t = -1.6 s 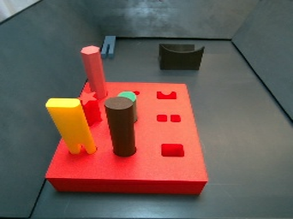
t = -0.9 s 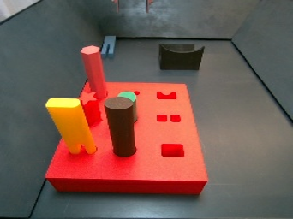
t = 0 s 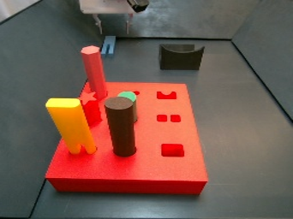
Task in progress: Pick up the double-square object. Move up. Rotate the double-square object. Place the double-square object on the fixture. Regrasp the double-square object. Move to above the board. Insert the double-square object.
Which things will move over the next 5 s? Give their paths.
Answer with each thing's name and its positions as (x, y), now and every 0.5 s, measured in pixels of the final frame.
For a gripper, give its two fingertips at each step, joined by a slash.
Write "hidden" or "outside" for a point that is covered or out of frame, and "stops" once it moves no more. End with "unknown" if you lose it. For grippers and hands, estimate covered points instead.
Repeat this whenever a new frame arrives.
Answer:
blue double-square peg: (108, 46) (110, 46) (111, 46) (115, 46) (119, 46) (119, 46) (120, 46) (121, 46) (126, 46) (126, 47) (128, 44)
gripper: (127, 33)/(104, 34) (127, 41)/(105, 41) (128, 43)/(106, 44) (133, 46)/(111, 47) (143, 42)/(121, 42) (144, 39)/(122, 39) (139, 43)/(117, 44) (138, 47)/(116, 47) (132, 47)/(122, 48) (132, 48)/(122, 49) (134, 45)/(124, 45)

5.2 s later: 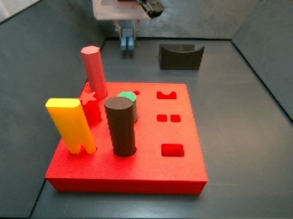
blue double-square peg: (127, 39) (129, 31) (128, 29) (128, 28) (129, 28) stops
gripper: (134, 40)/(124, 40) (138, 31)/(126, 31) (137, 29)/(126, 28) (136, 30)/(126, 28) (135, 30)/(128, 28) (133, 30)/(129, 27) (131, 31)/(131, 27) (129, 31)/(133, 27) (128, 30)/(135, 27) stops

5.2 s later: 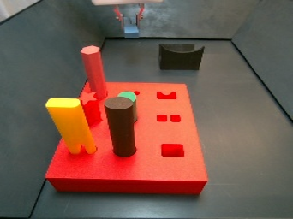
blue double-square peg: (130, 27) (129, 32) (130, 46) (131, 51) stops
gripper: (126, 29)/(137, 28) (125, 33)/(137, 33) (126, 47)/(137, 47) (120, 55)/(144, 54) (120, 43)/(144, 42) (118, 26)/(145, 25) (119, 30)/(143, 26) (121, 31)/(141, 25) (125, 32)/(137, 24) (129, 33)/(134, 24) (134, 32)/(129, 24)

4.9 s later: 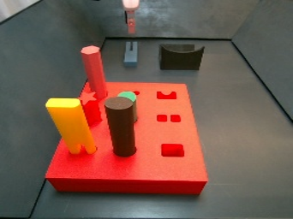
blue double-square peg: (131, 52) (131, 52) (131, 52) (131, 52) (131, 52) (131, 52) (131, 52) (131, 51) (130, 42) (129, 27) (128, 11)
gripper: (133, 32)/(130, 24) (137, 32)/(126, 25) (141, 31)/(122, 26) (143, 29)/(120, 27) (144, 28)/(118, 28) (143, 35)/(118, 36) (143, 49)/(119, 49) (137, 56)/(127, 56) (137, 44)/(126, 44) (138, 30)/(126, 30) (137, 12)/(125, 13)

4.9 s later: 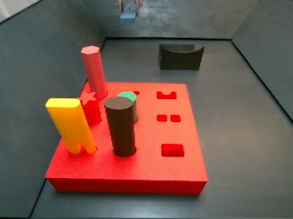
blue double-square peg: (129, 14) (126, 0) hidden hidden hidden (182, 0) (185, 2) (185, 13) (185, 28) (185, 42) (184, 45)
gripper: (137, 17)/(125, 17) outside outside outside outside (185, 5)/(171, 6) (195, 6)/(180, 7) (193, 10)/(179, 10) (190, 35)/(177, 35) (190, 50)/(177, 50) (197, 51)/(170, 50)

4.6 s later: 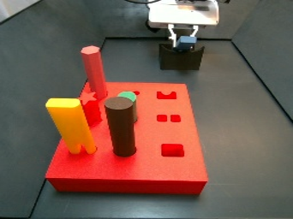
gripper: (190, 50)/(177, 50) (198, 48)/(170, 47) (203, 27)/(173, 26) (210, 8)/(178, 6) outside outside outside outside outside outside outside

